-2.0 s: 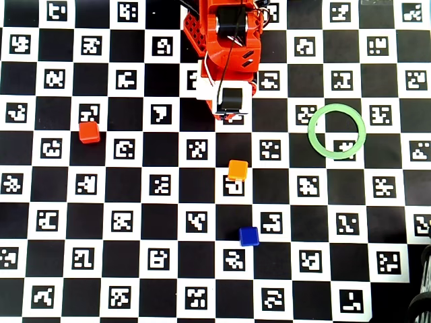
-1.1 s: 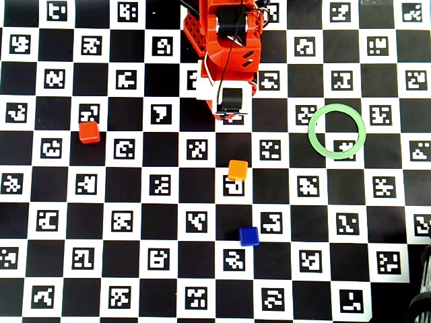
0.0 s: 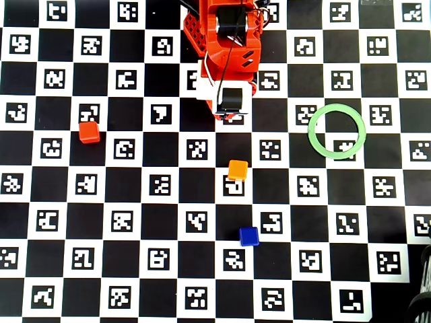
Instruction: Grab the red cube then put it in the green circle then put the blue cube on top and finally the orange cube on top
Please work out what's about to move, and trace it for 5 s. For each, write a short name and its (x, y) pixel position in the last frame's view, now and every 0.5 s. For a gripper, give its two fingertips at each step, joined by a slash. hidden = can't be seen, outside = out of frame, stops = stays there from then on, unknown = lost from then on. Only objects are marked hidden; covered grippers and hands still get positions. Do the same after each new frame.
red robot gripper: (225, 114)/(226, 119) (225, 114)/(226, 119) (224, 114)/(226, 119) (206, 120)/(207, 125) (187, 125)/(187, 132) (149, 130)/(149, 139) (83, 124)/(81, 146) (81, 122)/(82, 151) (83, 123)/(87, 157) (82, 124)/(84, 161) (84, 124)/(87, 163)

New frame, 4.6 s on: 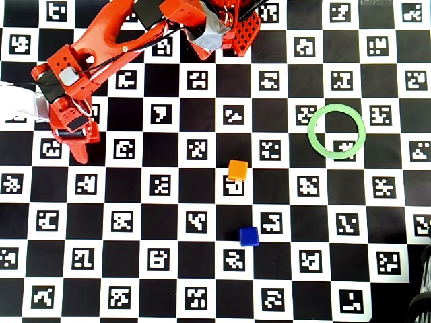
red cube: (89, 133) (89, 133) (89, 133) (89, 133) (91, 132) (99, 120) hidden hidden hidden (340, 133) (338, 132)
red robot gripper: (82, 124)/(84, 161) (84, 123)/(88, 163) (86, 123)/(92, 164) (86, 123)/(89, 153) (88, 123)/(92, 143) (109, 120)/(111, 140) (185, 153)/(183, 174) (283, 153)/(283, 174) (326, 131)/(326, 152) (340, 123)/(342, 145) (338, 122)/(341, 144)

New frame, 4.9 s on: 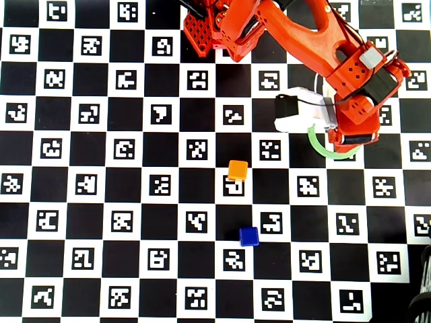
red robot gripper: (338, 123)/(340, 145) (340, 120)/(342, 141) (341, 116)/(344, 137) (340, 119)/(341, 140) (338, 121)/(338, 142) (337, 120)/(337, 141) (336, 118)/(337, 139) (336, 118)/(337, 139) (337, 116)/(338, 144) (338, 115)/(338, 148) (335, 118)/(335, 154)

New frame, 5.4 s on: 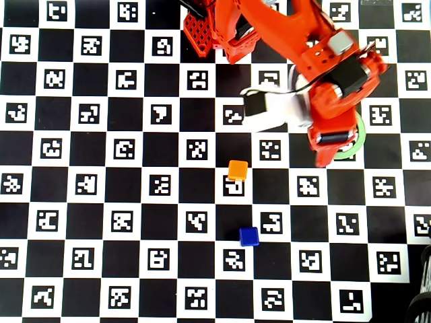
red robot gripper: (323, 131)/(321, 166) (268, 177)/(271, 207) (263, 201)/(267, 233) (258, 224)/(262, 260) (251, 227)/(254, 266) (249, 227)/(252, 270) (249, 227)/(251, 263) (249, 227)/(250, 247) (253, 215)/(253, 236) (261, 171)/(257, 192) (315, 123)/(310, 145)

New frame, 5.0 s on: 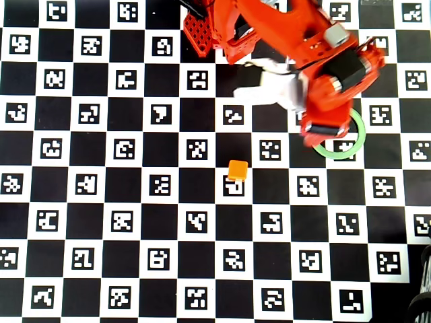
blue cube: hidden (345, 116) (344, 122) (348, 124) (342, 122) stops
red robot gripper: (315, 123)/(310, 145) (346, 106)/(346, 128) (344, 113)/(346, 135) (348, 115)/(351, 137) (342, 112)/(345, 134) (341, 113)/(344, 134) (340, 114)/(343, 136) (339, 114)/(342, 137) (341, 111)/(343, 145) (343, 108)/(345, 148) (343, 104)/(346, 144)

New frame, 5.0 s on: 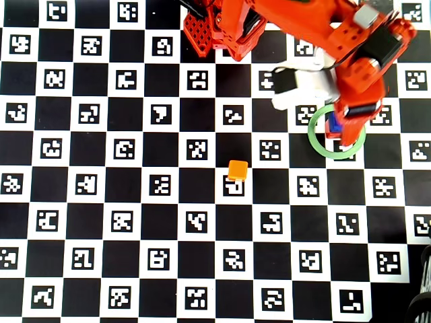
red robot gripper: (343, 104)/(346, 144) (278, 145)/(276, 186) (259, 153)/(259, 192) (245, 159)/(246, 197) (241, 160)/(240, 200) (239, 161)/(236, 202) (237, 161)/(232, 205) (237, 161)/(231, 206) (238, 161)/(231, 202) (237, 160)/(233, 186) (234, 155)/(229, 176)

